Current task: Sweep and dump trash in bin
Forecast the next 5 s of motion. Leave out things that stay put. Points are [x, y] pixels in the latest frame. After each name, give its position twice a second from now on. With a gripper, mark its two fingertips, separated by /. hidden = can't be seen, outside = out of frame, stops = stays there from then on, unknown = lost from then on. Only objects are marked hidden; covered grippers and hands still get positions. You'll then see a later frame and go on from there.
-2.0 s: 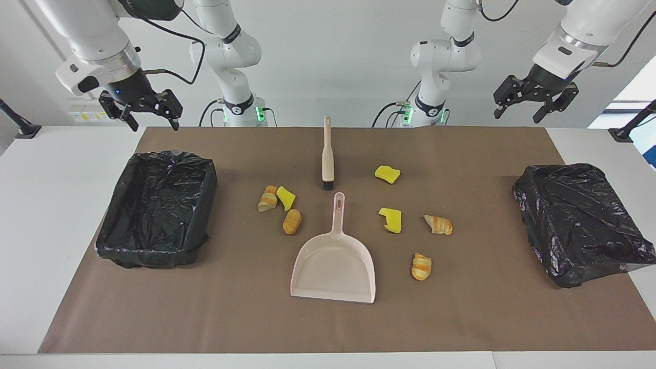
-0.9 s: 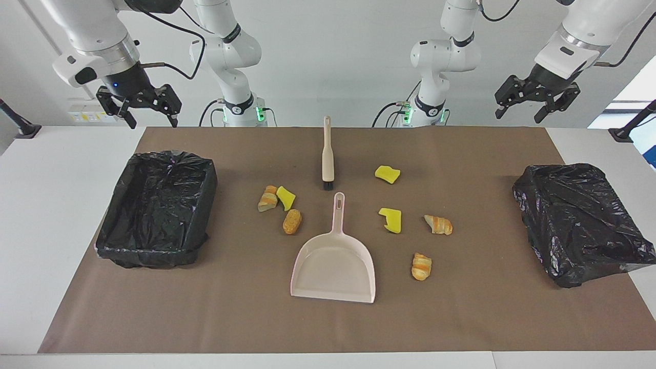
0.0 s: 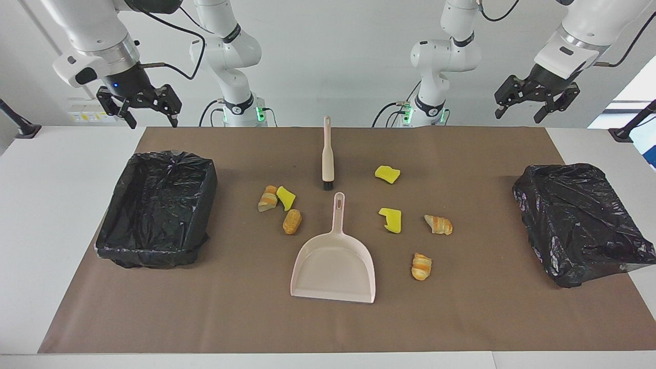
robot's left gripper: [500, 116]/[537, 119] [500, 116]/[536, 119] [499, 116]/[535, 120] [497, 116]/[533, 120] [488, 118]/[525, 123] [427, 139]/[462, 146] [366, 145]/[396, 151] [330, 140]/[355, 145] [323, 136]/[345, 142] [322, 138]/[339, 143] [326, 143]/[332, 145]
robot's right gripper: [136, 126]/[174, 126] [136, 127]/[175, 126] [136, 127]/[175, 126] [136, 127]/[175, 126] [138, 128]/[176, 128] [189, 172]/[225, 175] [225, 214]/[256, 220] [269, 214]/[299, 221] [312, 210]/[341, 215] [317, 209]/[346, 214] [319, 208]/[346, 213]

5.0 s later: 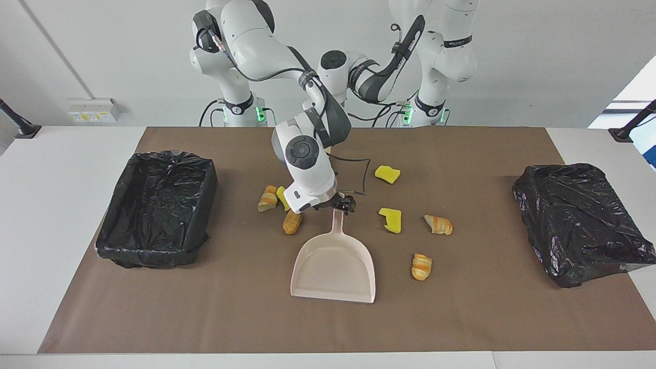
pink dustpan: [334, 260] [334, 260] [327, 258] [314, 239] [322, 208] [322, 187] [323, 177] [325, 171] stops
beige hand brush: [328, 157] [338, 156] [390, 180] [437, 228] [460, 269] [452, 270] [433, 238] [425, 200] [452, 203] [467, 208] [417, 197]
notched yellow sponge piece: [391, 219] [391, 219] [391, 219] [391, 219] [391, 219] [391, 219] [387, 212] [378, 195] [378, 195] [378, 195] [363, 190]
tapered croissant piece: [439, 224] [439, 224] [439, 224] [439, 224] [439, 224] [439, 224] [438, 222] [436, 215] [436, 215] [433, 214] [403, 201]
rounded croissant piece: [421, 266] [421, 266] [421, 266] [421, 266] [421, 266] [421, 266] [410, 238] [399, 206] [398, 206] [398, 206] [381, 202]
robot's left gripper: [326, 143]/[332, 145] [339, 140]/[345, 142] [388, 159]/[395, 159] [443, 202]/[452, 204] [475, 250]/[484, 255] [474, 256]/[480, 263] [449, 225]/[453, 232] [442, 187]/[446, 193] [471, 182]/[479, 187] [471, 185]/[479, 188] [421, 180]/[428, 182]
robot's right gripper: [319, 208]/[346, 213] [322, 212]/[343, 215] [325, 213]/[335, 213] [290, 193]/[301, 189] [283, 174]/[290, 168] [279, 163]/[284, 156] [282, 157]/[287, 150] stops

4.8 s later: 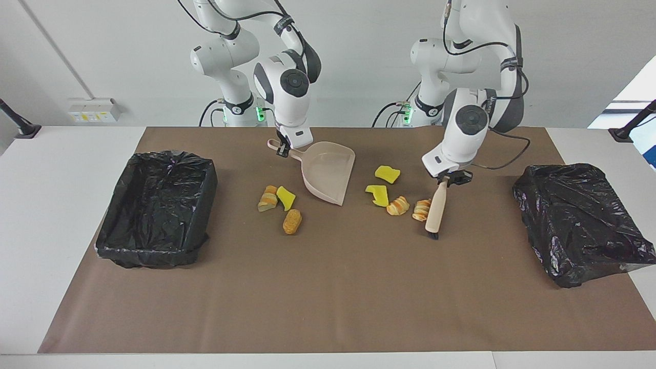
pink dustpan: [323, 170] [323, 170] [322, 170] [321, 169] [319, 168] [318, 169] [318, 171] [318, 171] [318, 171] [311, 173] [278, 172]
beige hand brush: [438, 206] [386, 184] [359, 163] [380, 151] [405, 154] [387, 160] [348, 149] [344, 146] [354, 148] [359, 143] [354, 136]
yellow and green sponge piece: [387, 174] [387, 174] [387, 174] [394, 175] [402, 177] [382, 179] [334, 166] [325, 164] [327, 165] [320, 166] [287, 164]
notched yellow sponge piece: [378, 195] [339, 182] [315, 173] [314, 172] [314, 171] [313, 172] [311, 175] [311, 175] [311, 175] [302, 175] [264, 173]
tapered croissant piece: [422, 210] [372, 188] [340, 172] [336, 167] [334, 166] [334, 167] [321, 164] [316, 162] [316, 162] [309, 163] [275, 161]
rounded croissant piece: [398, 206] [355, 196] [327, 188] [324, 186] [324, 184] [324, 186] [322, 188] [322, 189] [322, 189] [313, 190] [274, 189]
robot's left gripper: [441, 184]/[448, 186] [390, 169]/[397, 171] [359, 144]/[365, 147] [374, 126]/[382, 126] [400, 132]/[406, 130] [380, 145]/[387, 144] [346, 132]/[352, 133] [338, 126]/[345, 127] [355, 134]/[362, 135] [358, 123]/[366, 124] [352, 118]/[359, 119]
robot's right gripper: [285, 156]/[288, 149] [285, 156]/[288, 148] [285, 156]/[288, 148] [284, 156]/[287, 149] [283, 158]/[285, 150] [282, 159]/[285, 152] [281, 160]/[284, 152] [281, 160]/[284, 152] [281, 160]/[284, 152] [276, 161]/[280, 154] [244, 152]/[249, 144]

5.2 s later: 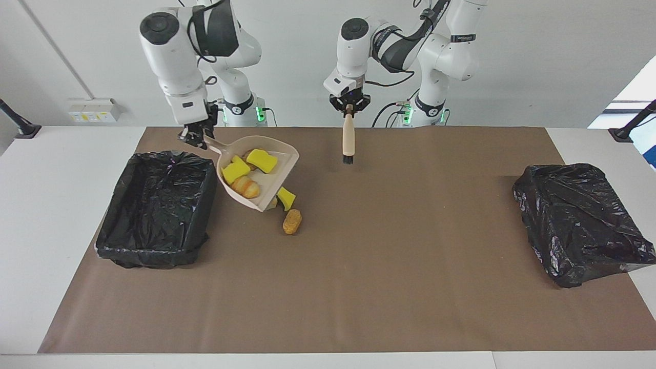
pink dustpan: [253, 170] [191, 173] [140, 174] [113, 179] [102, 177] [92, 164] [111, 160] [167, 189] [235, 214] [299, 243] [346, 251]
beige hand brush: [348, 132] [340, 131] [333, 131] [332, 135] [330, 135] [330, 135] [330, 135] [330, 135] [330, 135] hidden [330, 135]
yellow and green sponge piece: [262, 161] [203, 164] [153, 165] [134, 171] [160, 184] [169, 191] [170, 192] hidden [170, 192] stops
notched yellow sponge piece: [236, 170] [172, 171] [119, 172] [100, 179] [134, 184] [139, 200] [139, 202] hidden [139, 202] stops
tapered croissant piece: [250, 160] [189, 163] [139, 165] [118, 170] [149, 175] [148, 181] [148, 181] hidden [148, 181] stops
rounded croissant piece: [246, 188] [179, 189] [127, 190] [112, 195] [152, 201] [161, 205] [162, 205] hidden [162, 205] stops
robot's left gripper: [345, 117]/[352, 117] [333, 119]/[339, 119] [328, 118]/[335, 118] [328, 123]/[334, 123] [319, 125]/[339, 125] [334, 137]/[360, 138] [382, 143]/[415, 146] [447, 123]/[485, 125] [473, 117]/[510, 119] [486, 117]/[523, 120] [487, 114]/[524, 118]
robot's right gripper: [206, 148]/[212, 140] [139, 144]/[148, 137] [84, 145]/[93, 138] [54, 150]/[63, 142] [41, 150]/[49, 142] [31, 140]/[37, 131] [52, 119]/[63, 113] [132, 138]/[145, 134] [229, 162]/[240, 162] [302, 194]/[312, 195] [354, 204]/[364, 205]

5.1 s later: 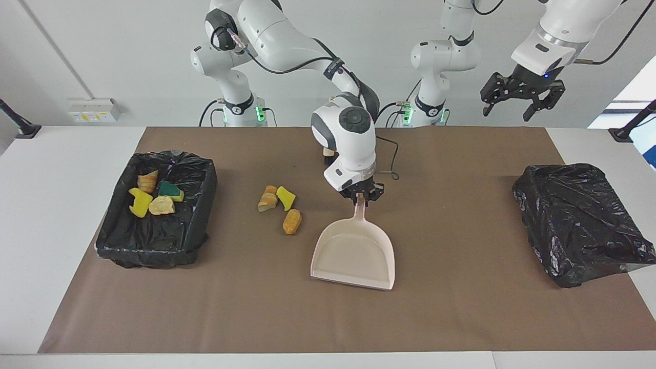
pink dustpan: [354, 251] [361, 248] [361, 247] [361, 247] [361, 247] [361, 247] [361, 247] [361, 247] [359, 248] [353, 249] [352, 236]
beige hand brush: [330, 135] [330, 135] [330, 135] [330, 135] [330, 135] [330, 135] [330, 135] [328, 135] [319, 138] [287, 148] [259, 169]
robot's left gripper: [488, 114]/[525, 118] [490, 112]/[529, 117] [490, 111]/[529, 116] [491, 113]/[530, 117] [477, 130]/[517, 136] [426, 166]/[463, 176] [371, 204]/[402, 215] [357, 213]/[386, 220] [349, 209]/[377, 216] [356, 212]/[365, 215] [372, 201]/[380, 207]
robot's right gripper: [356, 204]/[366, 205] [356, 204]/[366, 204] [344, 187]/[367, 187] [321, 136]/[350, 138] [318, 112]/[343, 113] [321, 112]/[343, 114] [321, 111]/[342, 113] [330, 114]/[336, 114] [325, 114]/[332, 115] [289, 120]/[295, 122] [249, 145]/[257, 145]

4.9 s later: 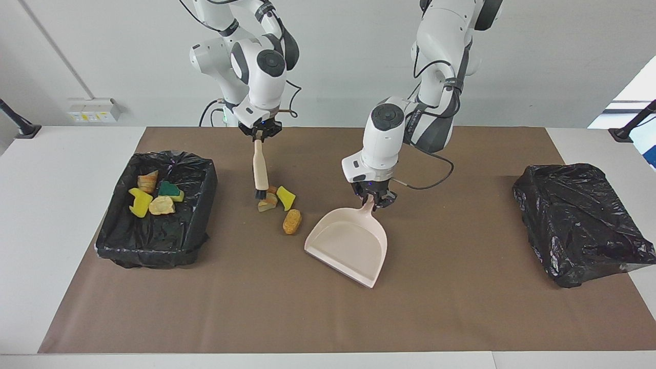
pink dustpan: [350, 242] [360, 217] [356, 200] [350, 191] [352, 193] [356, 200] [361, 205] [363, 206] [368, 208] [378, 210] [417, 210]
beige hand brush: [259, 166] [258, 179] [272, 177] [302, 171] [318, 160] [288, 172] [268, 206] [307, 194] [322, 178] [323, 162] [323, 150]
cut croissant piece: [268, 199] [269, 198] [281, 196] [308, 192] [324, 193] [338, 204] [344, 209] [347, 210] [356, 212] [369, 214] [408, 214]
triangular yellow sponge piece: [286, 198] [286, 198] [295, 198] [316, 200] [344, 198] [353, 207] [359, 212] [362, 214] [370, 217] [383, 222] [422, 223]
brown oval bread roll: [292, 221] [292, 221] [292, 221] [292, 221] [292, 221] [292, 221] [297, 219] [326, 206] [344, 196] [364, 193] [403, 191]
robot's left gripper: [365, 206]/[374, 210] [389, 191]/[394, 199] [381, 173]/[384, 181] [379, 173]/[381, 181] [379, 175]/[381, 183] [386, 182]/[390, 189] [392, 186]/[396, 193] [393, 186]/[397, 194] [395, 187]/[399, 194] [405, 191]/[409, 199] [442, 198]/[446, 206]
robot's right gripper: [255, 140]/[262, 141] [250, 153]/[257, 153] [262, 152]/[269, 152] [299, 147]/[306, 147] [323, 130]/[329, 128] [275, 147]/[283, 146] [247, 187]/[255, 186] [299, 168]/[306, 165] [326, 147]/[332, 145] [311, 133]/[318, 133] [322, 118]/[329, 118]

